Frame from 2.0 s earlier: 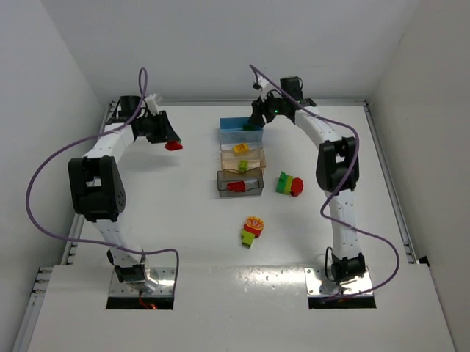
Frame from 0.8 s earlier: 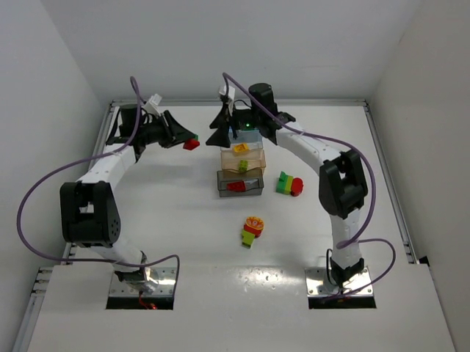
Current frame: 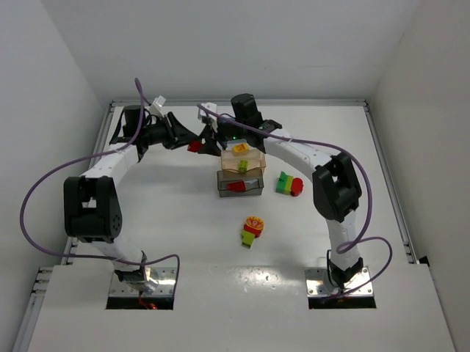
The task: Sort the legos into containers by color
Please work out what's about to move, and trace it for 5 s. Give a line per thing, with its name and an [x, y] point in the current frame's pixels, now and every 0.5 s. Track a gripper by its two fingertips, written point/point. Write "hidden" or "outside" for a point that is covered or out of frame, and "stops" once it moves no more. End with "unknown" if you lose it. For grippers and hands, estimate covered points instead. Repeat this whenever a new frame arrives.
red brick: [195, 147] [193, 146] [195, 146] [197, 167] [224, 154] [260, 142] [260, 139] [260, 141] [250, 157] [246, 184] [249, 180]
small green brick: hidden hidden hidden hidden [204, 124] [227, 123] [230, 125] [234, 127] hidden hidden hidden
robot's left gripper: [194, 140]/[198, 137] [194, 140]/[198, 136] [195, 140]/[198, 136] [195, 135]/[199, 132] [202, 124]/[208, 123] [223, 122]/[229, 122] [227, 123]/[233, 123] [225, 119]/[237, 119] [200, 72]/[208, 70] [184, 114]/[193, 107] [174, 131]/[183, 123]
robot's right gripper: [198, 151]/[199, 138] [197, 146]/[198, 139] [198, 146]/[198, 142] [199, 166]/[199, 162] [230, 149]/[231, 146] [264, 140]/[266, 137] [265, 137]/[267, 135] [264, 139]/[266, 136] [254, 154]/[255, 151] [250, 180]/[250, 178] [251, 174]/[252, 171]

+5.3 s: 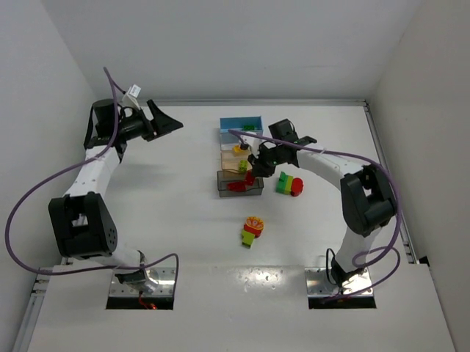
red rounded brick: [297, 186] [297, 186] [297, 186] [297, 187] [297, 189] [297, 188] [299, 188] [293, 181] [286, 173] hidden hidden
small green brick: [280, 188] [280, 188] [280, 188] [280, 188] [280, 188] [280, 189] [282, 190] [277, 180] [272, 169] [269, 163] [268, 162]
green square brick: [283, 177] [283, 177] [283, 177] [283, 177] [284, 177] [284, 179] [285, 181] [281, 171] [276, 159] [273, 154] [272, 154]
long green brick: [283, 184] [283, 184] [283, 184] [284, 184] [284, 185] [285, 186] [286, 187] [282, 177] [276, 166] [273, 161] [273, 160]
long lime brick: [289, 185] [289, 185] [289, 185] [289, 185] [289, 186] [289, 188] [291, 188] [286, 180] [281, 171] [277, 166] [276, 166]
robot's left gripper: [171, 130]/[182, 124] [175, 138]/[191, 137] [190, 143]/[209, 151] [192, 140]/[211, 148] [190, 140]/[210, 148] [192, 139]/[211, 146] [193, 138]/[212, 144] [222, 151]/[234, 157] [252, 157]/[260, 165] [261, 163]/[268, 170] [265, 160]/[269, 166]
robot's right gripper: [252, 175]/[252, 172] [251, 179]/[256, 164] [281, 181]/[290, 164] [294, 191]/[301, 172] [293, 194]/[298, 176] [290, 201]/[295, 183] [292, 197]/[297, 184] [292, 185]/[298, 171] [279, 179]/[286, 165] [274, 178]/[281, 164] [273, 176]/[281, 161]

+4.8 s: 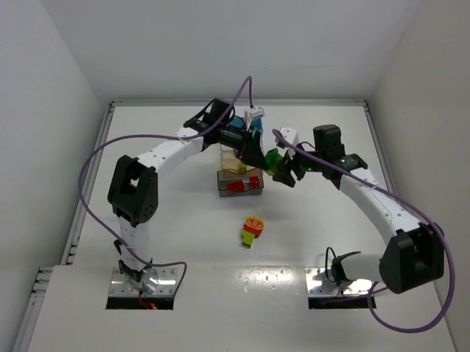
red rounded brick: hidden hidden hidden hidden hidden [286, 164] [275, 155] [255, 163] [252, 171] [252, 174] [249, 180]
small green brick: [268, 162] [269, 162] [271, 164] [272, 160] [272, 158] [239, 133] [210, 122] [200, 121] [197, 120] [197, 121] [211, 129]
green square brick: [272, 154] [273, 154] [276, 156] [279, 152] [279, 150] [242, 123] [211, 113] [201, 111] [197, 111] [198, 112] [213, 120]
long green brick: [272, 160] [273, 160] [276, 162] [277, 158] [278, 156] [244, 129] [215, 119] [205, 117] [202, 116] [202, 118] [217, 126]
long lime brick: [275, 166] [276, 166] [279, 167] [281, 164] [281, 161] [249, 132] [220, 120] [210, 118] [207, 117] [208, 119] [222, 128]
robot's left gripper: [263, 161]/[269, 168] [266, 163]/[268, 166] [269, 165]/[271, 168] [269, 161]/[272, 163] [269, 159]/[271, 161] [231, 133]/[237, 134] [206, 127]/[212, 127] [196, 124]/[202, 124] [195, 124]/[201, 124] [195, 125]/[201, 125] [207, 132]/[212, 132]
robot's right gripper: [273, 177]/[280, 162] [274, 176]/[282, 160] [278, 178]/[287, 163] [285, 190]/[294, 175] [288, 196]/[297, 183] [279, 172]/[288, 167] [267, 146]/[272, 150] [236, 165]/[247, 156] [242, 177]/[252, 166] [243, 179]/[253, 168] [250, 169]/[261, 152]

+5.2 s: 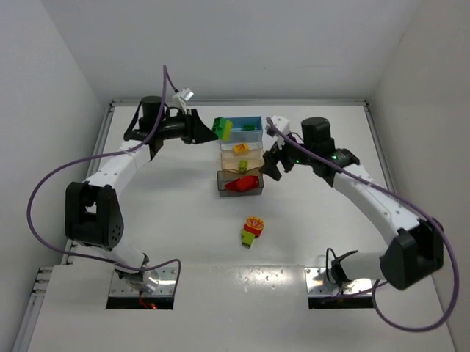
small green brick: [216, 131] [250, 158] [250, 159] [250, 159] [247, 154] [245, 149] [245, 133] [242, 114] [231, 128] stops
green square brick: [219, 122] [255, 151] [257, 152] [256, 152] [259, 155] [263, 159] [270, 163] [278, 164] stops
long green brick: [222, 128] [255, 157] [257, 158] [256, 158] [258, 162] [261, 166] [268, 170] [277, 171] [277, 166] stops
long lime brick: [227, 131] [260, 161] [261, 163] [260, 163] [261, 167] [262, 172] [270, 176] [278, 176] [279, 172] stops
robot's left gripper: [214, 136]/[218, 137] [250, 162]/[250, 164] [248, 161]/[247, 163] [248, 161]/[247, 163] [249, 163]/[248, 165] [247, 156]/[247, 158] [243, 142]/[243, 143] [237, 115]/[243, 116] [229, 121]/[236, 123] [225, 119]/[238, 121] [248, 127]/[249, 126]
robot's right gripper: [259, 170]/[270, 152] [269, 179]/[276, 165] [274, 167]/[274, 164] [268, 161]/[267, 158] [262, 161]/[261, 159] [265, 167]/[265, 165] [274, 174]/[274, 172] [282, 174]/[284, 171] [282, 169]/[284, 166] [281, 167]/[283, 165] [283, 174]/[286, 169]

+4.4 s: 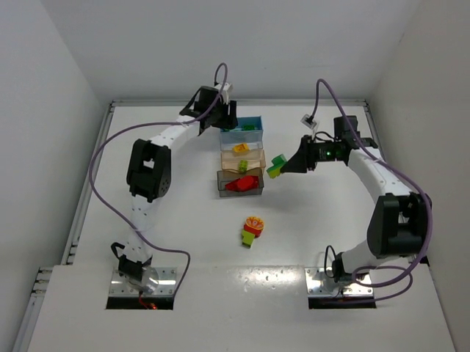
green square brick: [278, 160] [278, 160] [271, 158] [270, 155] [271, 154] [269, 151] [265, 152] [260, 151] [260, 145] [257, 124] [240, 116]
long green brick: [276, 166] [277, 165] [271, 161] [270, 158] [271, 157] [270, 155] [266, 155] [261, 155] [262, 151] [268, 138] [272, 149]
long lime brick: [278, 172] [279, 171] [273, 166] [273, 163] [273, 162] [272, 159] [268, 159] [263, 159] [265, 154] [271, 141] [274, 152]
robot's left gripper: [224, 121]/[237, 123] [241, 115]/[244, 115] [260, 151]/[258, 148] [264, 139]/[266, 137] [252, 144]/[257, 145] [259, 149]/[263, 151] [260, 150]/[264, 153] [260, 149]/[264, 151] [262, 147]/[265, 149] [265, 121]/[269, 123] [240, 108]/[247, 110]
robot's right gripper: [281, 169]/[283, 167] [283, 174]/[285, 170] [275, 166]/[278, 158] [275, 164]/[278, 156] [275, 163]/[278, 155] [274, 160]/[277, 152] [268, 159]/[272, 151] [265, 160]/[268, 152] [266, 157]/[269, 149] [271, 147]/[275, 139] [275, 152]/[278, 145]

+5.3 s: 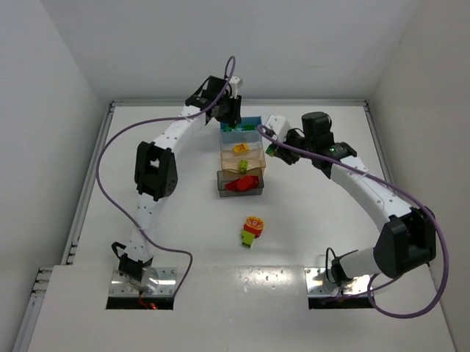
long green brick: [272, 149] [271, 150] [273, 151] [269, 154] [267, 157] [268, 159] [268, 160] [267, 161] [266, 160] [266, 159] [266, 139]
long lime brick: [275, 152] [273, 154] [274, 155] [270, 159] [267, 163] [268, 165] [268, 166] [267, 167] [265, 166] [265, 166] [268, 170]
robot's left gripper: [233, 119]/[240, 121] [222, 116]/[240, 120] [234, 124]/[251, 125] [251, 129]/[258, 135] [261, 144]/[262, 155] [266, 157]/[265, 169] [266, 156]/[266, 164] [267, 154]/[266, 164] [267, 154]/[267, 162] [268, 156]/[267, 161] [269, 140]/[269, 144]
robot's right gripper: [275, 153]/[279, 145] [274, 155]/[278, 147] [275, 155]/[279, 148] [273, 159]/[275, 153] [271, 162]/[272, 156] [270, 162]/[272, 157] [271, 166]/[272, 161] [271, 166]/[272, 160] [268, 165]/[269, 159] [268, 164]/[269, 158] [272, 171]/[274, 165]

